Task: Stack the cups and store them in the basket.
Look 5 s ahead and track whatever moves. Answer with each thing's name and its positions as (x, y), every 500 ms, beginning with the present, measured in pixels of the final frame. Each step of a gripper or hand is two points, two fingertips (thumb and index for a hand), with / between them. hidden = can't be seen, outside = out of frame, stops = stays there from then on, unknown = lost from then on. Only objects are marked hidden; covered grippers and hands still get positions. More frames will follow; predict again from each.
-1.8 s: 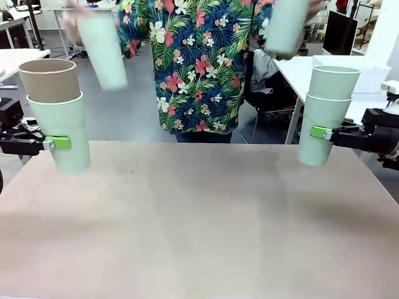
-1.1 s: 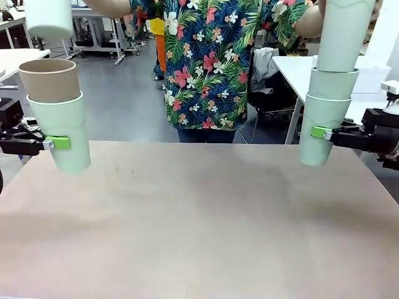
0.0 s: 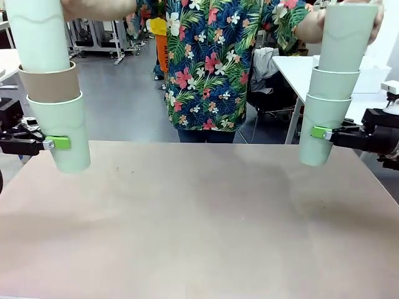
light green cup: (41, 36) (46, 59) (48, 73) stops
light green cup: (345, 40) (338, 69) (336, 76) stops
hand on the left: (65, 12)/(7, 5) (71, 32)/(3, 24) (72, 34)/(11, 30) (90, 76)/(74, 73) (138, 110)/(133, 109) (170, 127)/(165, 129) stops
hand on the right: (321, 26)/(372, 41) (314, 51)/(365, 71) (322, 55)/(364, 83) (317, 96)/(329, 106) (273, 118)/(277, 121) (241, 127)/(244, 129) (238, 127)/(241, 128) (232, 122)/(235, 124) (234, 119)/(236, 120) (238, 123)/(240, 125) (235, 123)/(238, 125)

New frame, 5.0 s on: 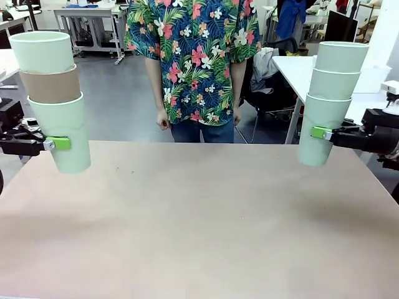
hand on the left: (169, 128)/(164, 130) (172, 128)/(167, 130) (175, 129)/(170, 131) (186, 132)/(181, 135) (204, 129)/(200, 132) outside outside outside outside outside outside
hand on the right: (235, 123)/(238, 125) (237, 128)/(240, 130) (238, 125)/(241, 126) (240, 113)/(243, 115) outside outside outside (271, 119)/(276, 121) (300, 102)/(306, 102) (339, 77)/(345, 80) (365, 73)/(369, 78)

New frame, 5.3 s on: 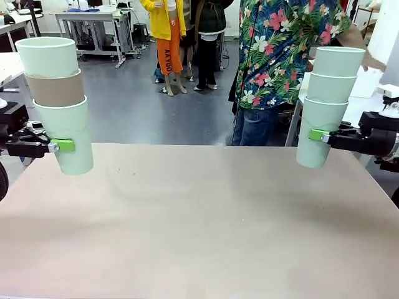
white plastic basket: (345, 78) (336, 73) (327, 68) (320, 64) (318, 63) (314, 65) (280, 83) (247, 95) (222, 104) (208, 120) (203, 148)
hand on the left: (314, 62)/(317, 60) (308, 55)/(312, 55) (303, 48)/(307, 50) (300, 43)/(304, 45) (307, 41)/(311, 45) (319, 43)/(316, 49) (263, 65)/(262, 74) (201, 77)/(203, 88) (168, 82)/(171, 91) (149, 93)/(153, 103) (133, 120)/(139, 127)
hand on the right: (380, 70)/(383, 76) (359, 66)/(362, 72) (338, 62)/(341, 68) (321, 58)/(323, 64) (318, 54)/(318, 61) (310, 50)/(311, 59) (296, 62)/(293, 70) (285, 71)/(278, 79) (270, 82)/(264, 91) (267, 97)/(261, 107) (272, 121)/(265, 131)

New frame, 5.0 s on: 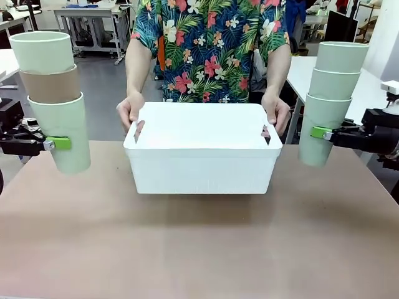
light green cup: (49, 75) (49, 75) (49, 75) (49, 75) (52, 73) (66, 65) (81, 58) (108, 58) (152, 71) (197, 83) (209, 110)
brown cup: (56, 101) (56, 101) (56, 101) (56, 101) (58, 100) (70, 94) (82, 88) (104, 87) (140, 94) (177, 102) (189, 121)
light green cup: (64, 133) (64, 133) (64, 133) (64, 133) (65, 132) (74, 126) (83, 120) (100, 116) (129, 117) (157, 118) (168, 132)
hand on the left: (133, 120)/(139, 127) (135, 123)/(142, 130) (133, 122)/(138, 128) (131, 123)/(138, 129) (128, 127)/(137, 133) (128, 135)/(138, 140) (128, 143)/(139, 147) (128, 148)/(140, 152) (130, 149)/(141, 153) (132, 149)/(143, 154) (132, 150)/(141, 158)
hand on the right: (272, 121)/(265, 131) (274, 126)/(267, 135) (273, 126)/(265, 135) (273, 122)/(265, 132) (270, 115)/(263, 126) (267, 113)/(261, 124) (263, 111)/(259, 122) (262, 111)/(258, 121) (264, 113)/(260, 123) (266, 115)/(261, 125) (267, 117)/(262, 126)
robot's left gripper: (71, 144)/(84, 126) (71, 144)/(84, 126) (71, 144)/(84, 126) (71, 144)/(84, 126) (71, 144)/(84, 126) (71, 144)/(84, 126) (75, 138)/(86, 120) (121, 129)/(127, 110) (162, 132)/(163, 113) (166, 136)/(168, 118) (175, 151)/(174, 134)

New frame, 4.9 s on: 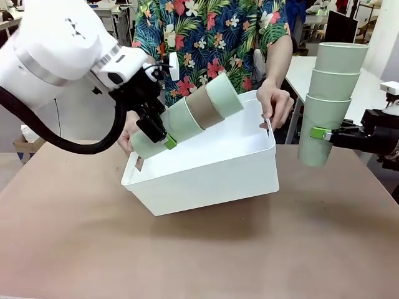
light green cup: (208, 105) (213, 127) (216, 143) (216, 150) (216, 154) (210, 167) (209, 177) (209, 177) (208, 174) (209, 171) (211, 173)
brown cup: (188, 117) (193, 136) (197, 150) (197, 157) (197, 161) (191, 173) (191, 182) (190, 182) (189, 176) (190, 173) (193, 174)
light green cup: (166, 129) (173, 146) (176, 158) (176, 165) (176, 168) (172, 180) (172, 188) (172, 186) (171, 180) (172, 175) (174, 175)
hand on the left: (132, 150)/(142, 158) (131, 151)/(140, 158) (129, 150)/(140, 153) (129, 148)/(141, 149) (131, 148)/(142, 149) (133, 152)/(144, 153) (134, 154)/(145, 155) (132, 149)/(143, 150) (126, 134)/(137, 137) (125, 126)/(135, 130) (126, 122)/(136, 127)
hand on the right: (267, 116)/(262, 126) (265, 119)/(261, 128) (264, 118)/(260, 127) (265, 115)/(260, 124) (266, 116)/(262, 125) (266, 124)/(262, 131) (267, 127)/(263, 134) (271, 129)/(265, 137) (275, 129)/(266, 137) (277, 127)/(267, 135) (277, 131)/(267, 138)
robot's left gripper: (174, 148)/(174, 130) (180, 163)/(178, 147) (184, 176)/(182, 159) (187, 183)/(185, 165) (187, 187)/(185, 167) (189, 182)/(187, 161) (167, 154)/(169, 134) (91, 111)/(104, 94) (40, 114)/(59, 96) stops

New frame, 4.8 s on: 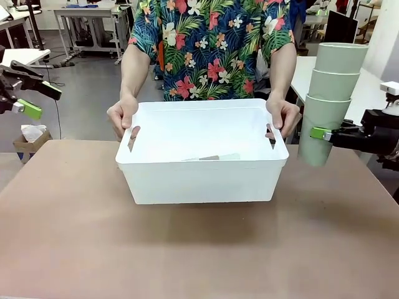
light green cup: (210, 171) (213, 174) (216, 178) (232, 183) (233, 185) (233, 185) (233, 186) (233, 186) (233, 186) (234, 188) (236, 189)
brown cup: (191, 174) (194, 174) (197, 174) (213, 178) (214, 180) (214, 180) (214, 181) (214, 181) (214, 181) (215, 183) (218, 184)
light green cup: (173, 176) (175, 173) (177, 170) (194, 173) (195, 175) (195, 175) (195, 176) (195, 176) (195, 176) (196, 178) (198, 179)
light green cup: (336, 77) (336, 77) (336, 77) (336, 77) (335, 41) (271, 29) (219, 50) (195, 83) (186, 110) (190, 130) (193, 133)
light green cup: (329, 103) (329, 103) (329, 103) (329, 103) (328, 72) (276, 60) (233, 76) (212, 100) (204, 122) (209, 141) (211, 143)
light green cup: (321, 130) (321, 130) (321, 130) (321, 130) (321, 105) (281, 91) (249, 102) (229, 118) (223, 135) (229, 153) (231, 154)
hand on the left: (126, 127)/(137, 131) (127, 115)/(136, 120) (127, 103)/(135, 110) (135, 96)/(142, 102) (135, 98)/(142, 103) (134, 100)/(141, 105) (132, 101)/(140, 106) (132, 102)/(139, 107) (131, 102)/(139, 107) (133, 105)/(141, 109) (137, 107)/(145, 111)
hand on the right: (278, 127)/(268, 135) (276, 137)/(265, 143) (274, 148)/(262, 151) (276, 153)/(262, 156) (277, 154)/(263, 158) (277, 155)/(263, 159) (276, 155)/(262, 159) (275, 155)/(262, 159) (275, 154)/(262, 159) (276, 158)/(262, 161) (278, 161)/(267, 166)
robot's right gripper: (306, 124)/(309, 131) (306, 124)/(309, 131) (306, 124)/(309, 131) (305, 124)/(309, 131) (305, 98)/(307, 108) (270, 75)/(265, 87) (239, 99)/(232, 116) (225, 115)/(216, 133) (218, 132)/(210, 151) (223, 147)/(216, 167) (226, 148)/(219, 169)

